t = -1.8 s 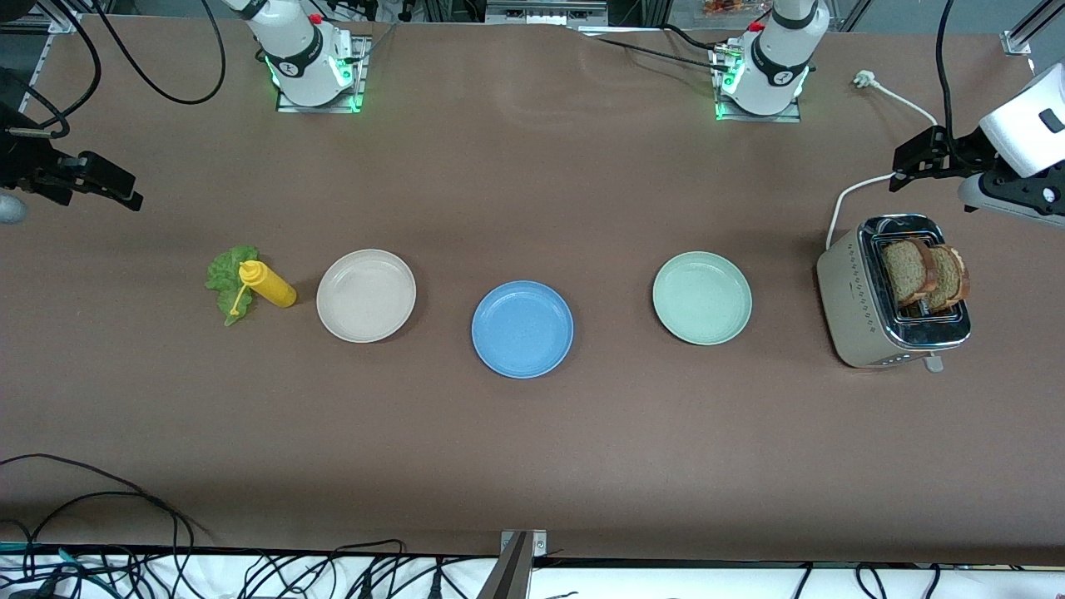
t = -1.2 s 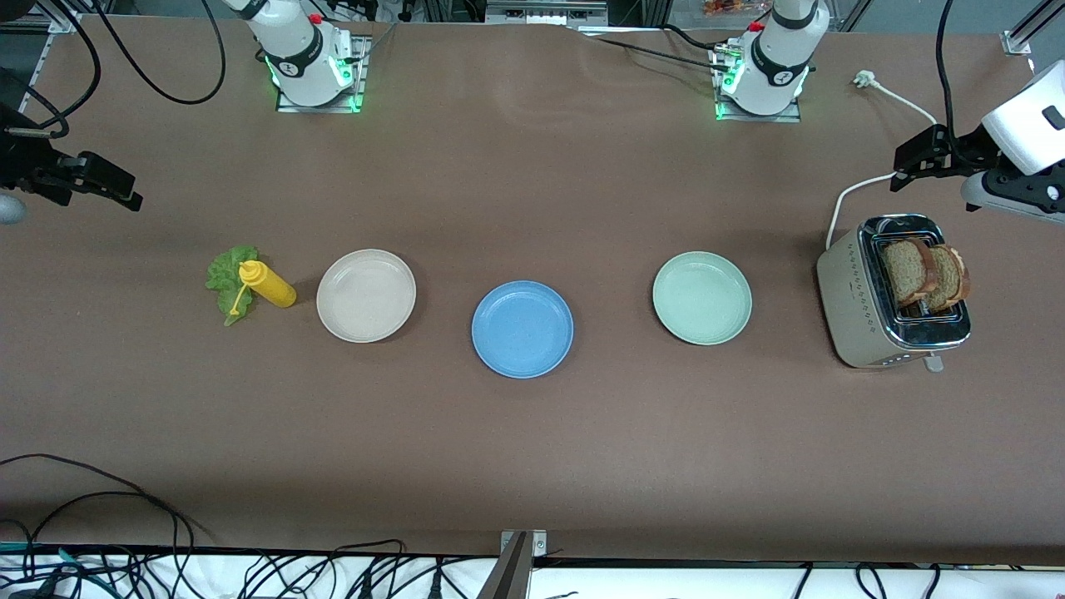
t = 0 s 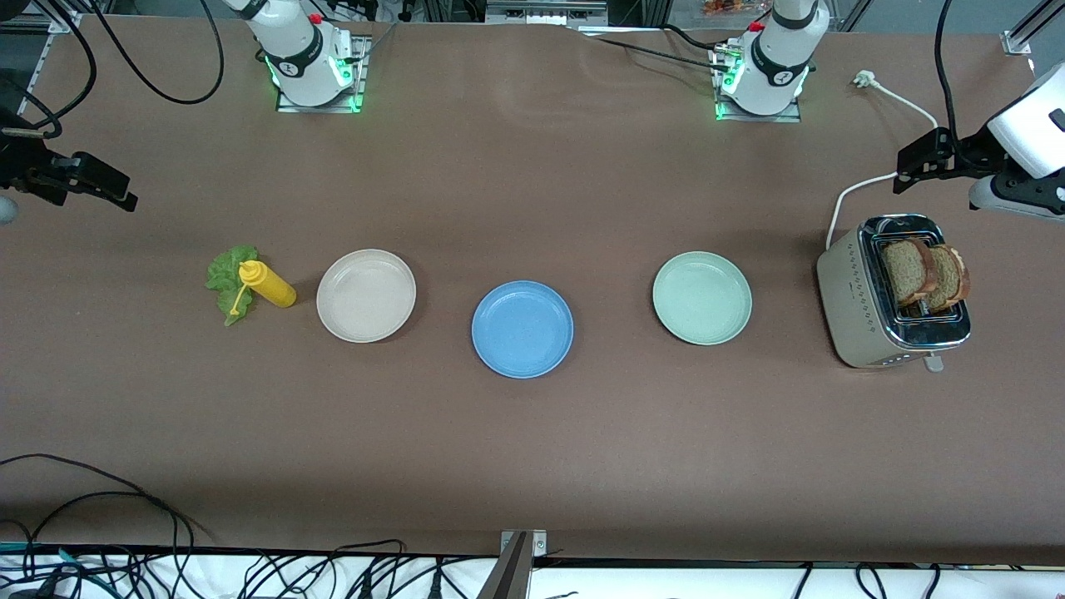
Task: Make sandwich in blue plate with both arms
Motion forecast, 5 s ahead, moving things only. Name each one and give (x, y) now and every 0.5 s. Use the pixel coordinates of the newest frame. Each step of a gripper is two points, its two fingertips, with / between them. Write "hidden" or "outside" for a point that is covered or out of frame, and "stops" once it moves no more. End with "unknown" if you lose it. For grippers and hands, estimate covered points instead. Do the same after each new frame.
robot's left gripper: (898, 186)/(969, 201) (889, 185)/(959, 201) (890, 185)/(960, 201) (898, 186)/(969, 201) (902, 187)/(973, 201) (902, 187)/(973, 201) (902, 187)/(973, 201) (901, 187)/(973, 201) (901, 192)/(971, 206) (912, 223)/(979, 232) (921, 248)/(983, 256)

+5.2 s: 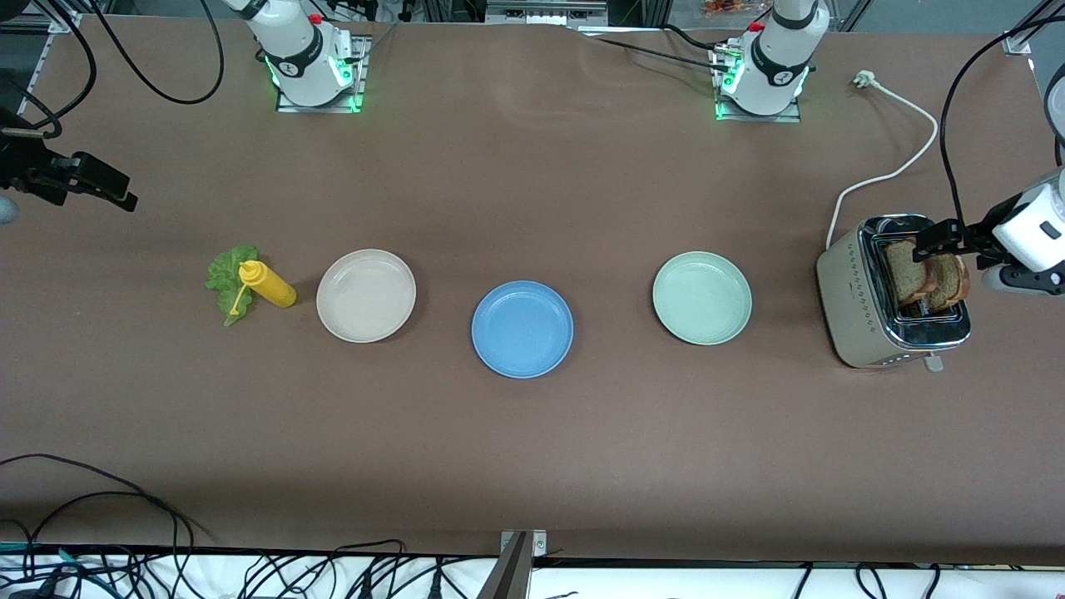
bread slice: (897, 275) (897, 275) (897, 275) (900, 275) (915, 276) (929, 272) (941, 262) (890, 260) (787, 252) (688, 249) (616, 263)
robot's left gripper: (917, 255)/(977, 262) (905, 263)/(959, 268) (898, 267)/(946, 271) (897, 264)/(924, 267) (924, 265)/(931, 266) (969, 259)/(975, 260) (984, 244)/(991, 245) (913, 236)/(919, 237) (806, 226)/(811, 228) (706, 215)/(711, 217) (617, 225)/(622, 227)

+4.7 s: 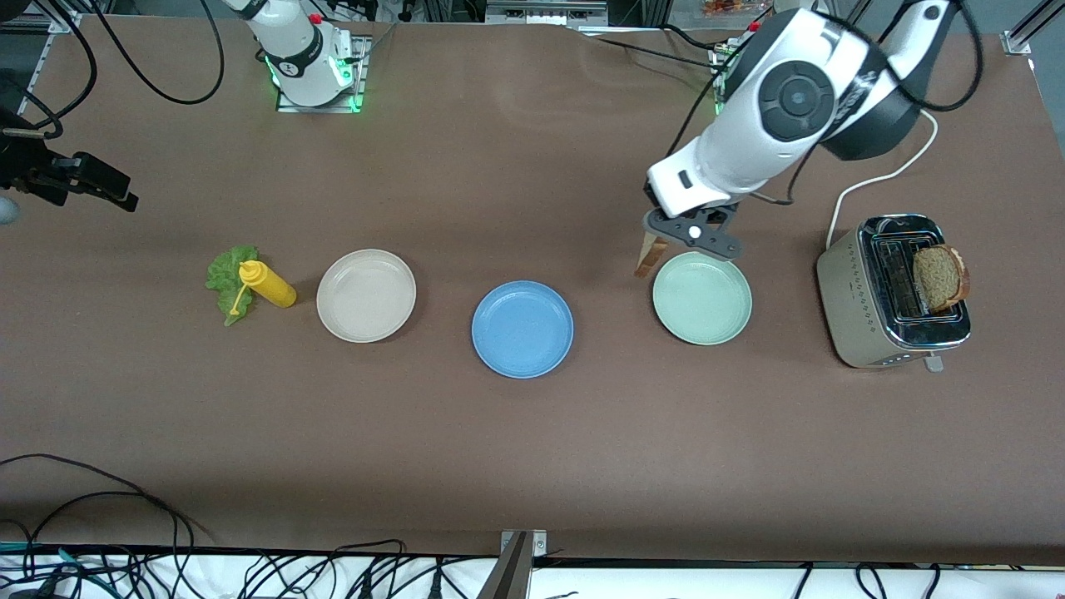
bread slice: (651, 251) (593, 272) (547, 291) (528, 307) (517, 317) (515, 321) (513, 324) (525, 329) stops
robot's left gripper: (667, 213)/(672, 215) (591, 235)/(596, 237) (552, 268)/(556, 270) (529, 290)/(533, 291) (524, 309)/(528, 310) (519, 309)/(523, 309) (512, 307)/(529, 310) (505, 310)/(540, 317) (518, 300)/(560, 310) (584, 291)/(633, 301) (661, 288)/(718, 299)
robot's right gripper: (66, 200)/(131, 205) (66, 200)/(132, 206) (67, 200)/(132, 206) (66, 200)/(131, 206) (66, 200)/(131, 206) (71, 203)/(136, 207) (96, 224)/(158, 225) (96, 224)/(158, 225) (95, 224)/(157, 224) (89, 223)/(151, 220) (84, 241)/(141, 231)

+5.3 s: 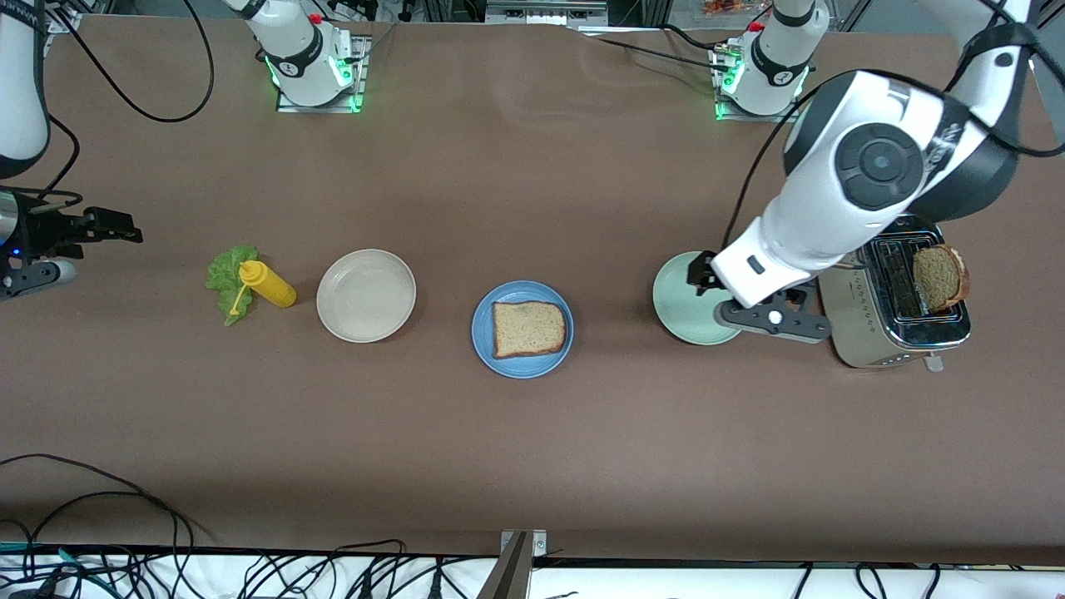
green lettuce leaf: (233, 281) (233, 281) (233, 281) (233, 281) (225, 282) (217, 283) (192, 262) (185, 244) (245, 244) (339, 254) (441, 299)
robot's left gripper: (703, 288)/(763, 299) (783, 278)/(849, 291) (847, 259)/(920, 272) (912, 225)/(985, 238) (916, 197)/(989, 213) (909, 192)/(980, 209) (903, 192)/(974, 210) stops
robot's right gripper: (83, 252)/(137, 237) (115, 266)/(160, 251) (171, 278)/(199, 262) (203, 300)/(226, 285) (227, 294)/(234, 289) (219, 291)/(220, 290) (188, 269)/(189, 269) (171, 251)/(173, 250) (228, 252)/(230, 252) (318, 264)/(320, 264) (420, 318)/(422, 319)

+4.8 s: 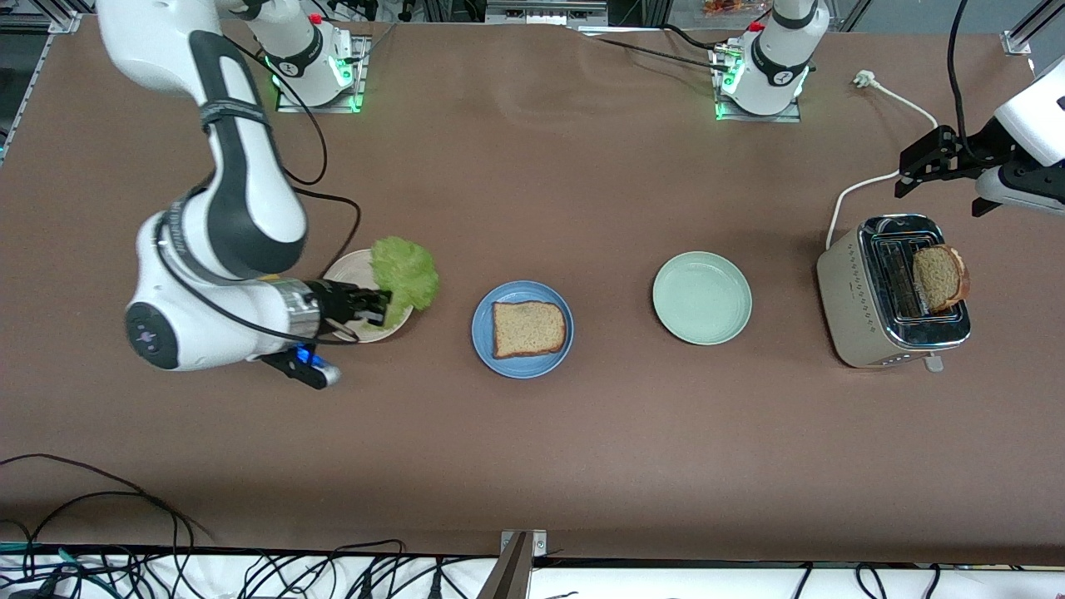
green lettuce leaf: (403, 278) (497, 329) (540, 319) (531, 316) stops
robot's right gripper: (382, 293)/(383, 293) (476, 345)/(478, 347) (522, 331)/(524, 333) (502, 322)/(515, 336) (449, 316)/(483, 345) (342, 310)/(390, 330) (243, 310)/(299, 315) (196, 296)/(253, 291) (173, 281)/(225, 273) (160, 279)/(205, 260) (167, 285)/(201, 253)

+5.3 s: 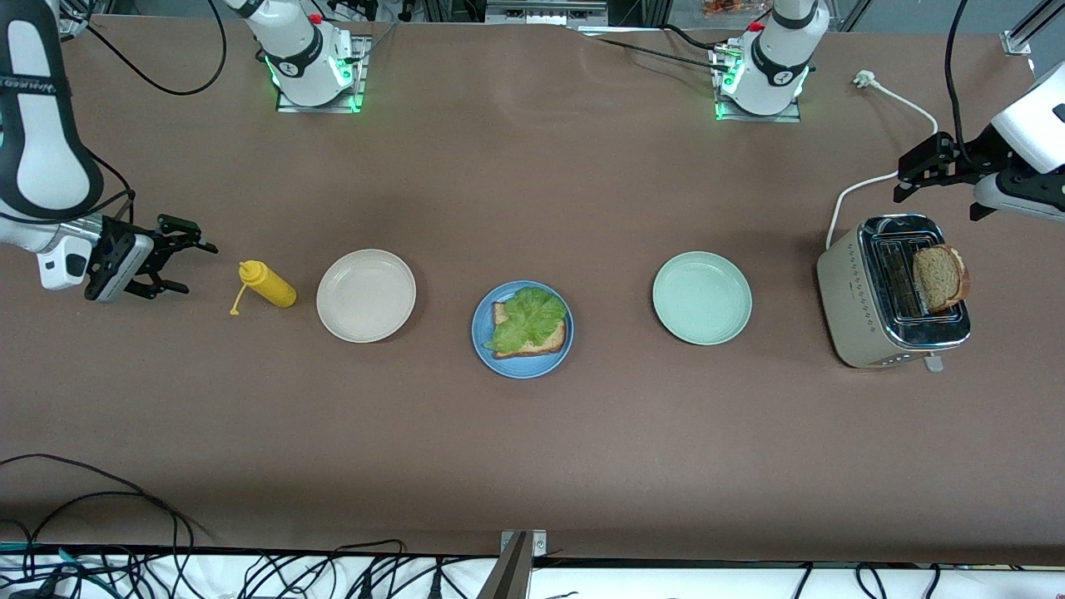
yellow mustard bottle: (268, 285) (268, 285) (268, 285) (269, 286) (264, 294) (259, 309) (264, 329) (337, 325) (356, 331) (401, 329) (424, 328)
robot's right gripper: (187, 288)/(214, 252) (230, 303)/(248, 262) (256, 303)/(269, 263) (262, 301)/(271, 273) (270, 295)/(274, 283) (242, 313)/(247, 300) (263, 331)/(269, 317) (317, 330)/(325, 316) (359, 334)/(368, 320) (402, 333)/(406, 319) (431, 331)/(430, 319)

